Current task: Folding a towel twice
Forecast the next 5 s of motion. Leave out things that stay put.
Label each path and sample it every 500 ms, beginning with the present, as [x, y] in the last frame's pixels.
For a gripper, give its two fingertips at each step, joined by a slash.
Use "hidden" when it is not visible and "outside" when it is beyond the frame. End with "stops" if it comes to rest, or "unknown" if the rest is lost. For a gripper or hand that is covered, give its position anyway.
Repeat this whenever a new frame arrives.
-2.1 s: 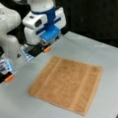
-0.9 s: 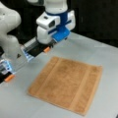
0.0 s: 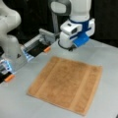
gripper: [71, 50]/[83, 44] [76, 53]/[87, 46] [82, 55]/[94, 50] [87, 58]/[98, 52] [91, 59]/[101, 53] [93, 61]/[103, 55] [94, 66]/[104, 60] [95, 69]/[105, 64] [96, 71]/[106, 66] [96, 70]/[105, 66] [98, 68]/[101, 67]

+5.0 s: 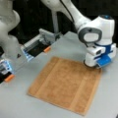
brown towel: [66, 84] [66, 84] [66, 84] [65, 84] [63, 85] [59, 84] [54, 80] [52, 77] [51, 76] [52, 77] [53, 78]
gripper: [98, 68]/[101, 67] [98, 66]/[99, 66] [95, 62]/[96, 62] [87, 59]/[88, 59] [82, 60]/[82, 60] [70, 57]/[71, 57] [62, 53]/[63, 52] [51, 51]/[52, 51] [50, 50]/[50, 50] [53, 53]/[53, 53] [54, 54]/[55, 54]

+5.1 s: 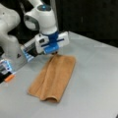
gripper: [54, 54]/[55, 53] [49, 54]/[58, 51] [46, 51]/[58, 48] [53, 55]/[64, 50] [64, 55]/[75, 50] [72, 57]/[83, 51] [71, 58]/[82, 54] [69, 59]/[79, 56] [68, 61]/[78, 58] [69, 62]/[78, 59] [71, 61]/[75, 60]

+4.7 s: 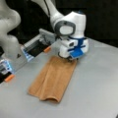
brown towel: [53, 79] [53, 79] [53, 80] [51, 82] [50, 85] [49, 86] [47, 87] [46, 88] stops
gripper: [70, 62]/[77, 60] [73, 61]/[74, 61] [73, 59]/[74, 59] [70, 62]/[71, 62] [62, 69]/[62, 69] [57, 73]/[57, 73] [47, 87]/[48, 87] [46, 93]/[46, 93] [48, 94]/[48, 94] [47, 96]/[47, 96] [47, 98]/[47, 97]

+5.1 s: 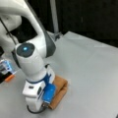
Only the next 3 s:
gripper: [47, 99]/[48, 96] [45, 105]/[50, 92] [39, 105]/[47, 91] [35, 97]/[43, 83] [37, 88]/[46, 74] [47, 75]/[58, 63] [57, 64]/[68, 55]

